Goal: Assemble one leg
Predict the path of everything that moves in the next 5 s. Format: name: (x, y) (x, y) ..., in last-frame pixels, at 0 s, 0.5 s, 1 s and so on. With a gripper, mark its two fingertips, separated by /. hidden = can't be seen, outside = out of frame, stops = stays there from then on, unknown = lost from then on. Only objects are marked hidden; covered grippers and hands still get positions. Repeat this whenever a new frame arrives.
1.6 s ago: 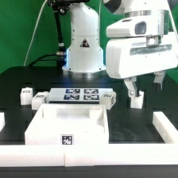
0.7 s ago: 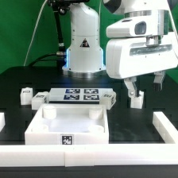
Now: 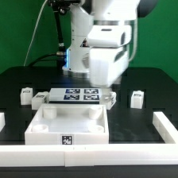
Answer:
white square tabletop: (70, 125) (70, 125) (70, 125) (70, 125) (70, 125) (72, 125) (83, 125) (107, 127) (125, 131) stops
robot gripper: (107, 102)/(116, 91) (98, 106)/(104, 95) (89, 110)/(91, 98) (82, 118)/(84, 107) (81, 115)/(82, 111) (80, 114)/(81, 112) (88, 115)/(88, 112) (110, 116)/(109, 114) (127, 120)/(126, 117) (127, 122)/(125, 115) (128, 124)/(125, 110)

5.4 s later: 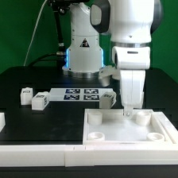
white table leg: (137, 100) (137, 100) (137, 100) (137, 100) (137, 100) (137, 100) (137, 100) (137, 100) (137, 100) (137, 100) (135, 95)
robot gripper: (128, 119)/(125, 106) (124, 113)/(132, 103) (120, 107)/(138, 99) (116, 101)/(144, 96) (117, 98)/(146, 97) (117, 97)/(145, 97) (118, 96)/(146, 98) (119, 96)/(146, 98) (121, 97)/(147, 99) (125, 98)/(148, 99) (125, 93)/(146, 94)

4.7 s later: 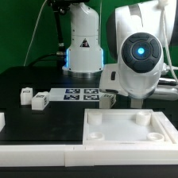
white table leg: (137, 100) (134, 91) (131, 83) (129, 77) (133, 78) (136, 76) (142, 77) (152, 83) (159, 89) (156, 95) (158, 104)
robot gripper: (126, 98)/(149, 100) (124, 89)/(144, 91) (123, 81)/(139, 82) (123, 74)/(135, 75) (126, 75)/(139, 75) (129, 70)/(143, 70) (134, 72)/(149, 70) (143, 78)/(159, 76) (149, 84)/(165, 82) (146, 90)/(163, 87) (147, 98)/(165, 95)

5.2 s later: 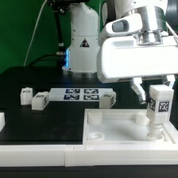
white square tabletop: (124, 131) (123, 130) (121, 130) stops
white table leg: (160, 108) (157, 116) (154, 120) stops
robot gripper: (149, 101)/(166, 98) (147, 109)/(164, 106) (144, 115)/(162, 111) (135, 116)/(167, 113) (133, 117)/(169, 113) (131, 105)/(170, 101) (132, 108)/(172, 103) (134, 111)/(172, 105) (136, 113)/(173, 108) (140, 114)/(169, 109) (145, 113)/(164, 111)

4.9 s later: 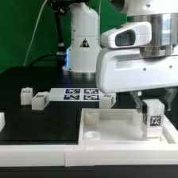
white square tabletop: (120, 130) (122, 131) (124, 131) (126, 132) stops
white table leg: (153, 121) (155, 121) (157, 122) (159, 122) (159, 122) (159, 122) (159, 122) (159, 122) (159, 123) (160, 123) (161, 123)
robot gripper: (145, 113)/(164, 111) (146, 112)/(166, 113) (147, 110)/(167, 116) (148, 108)/(169, 118) (143, 112)/(175, 115) (142, 115)/(176, 112) (147, 116)/(173, 112) (149, 113)/(166, 116) (148, 111)/(166, 118) (147, 110)/(170, 120) (141, 112)/(175, 117)

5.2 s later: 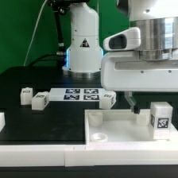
robot gripper: (137, 113)/(176, 115) (139, 115)/(176, 113) (149, 114)/(167, 115) (148, 112)/(164, 119) (151, 110)/(166, 122) (151, 109)/(169, 123) (146, 110)/(176, 119) (143, 114)/(176, 114) (145, 115)/(176, 113) (151, 114)/(169, 115) (150, 111)/(165, 117)

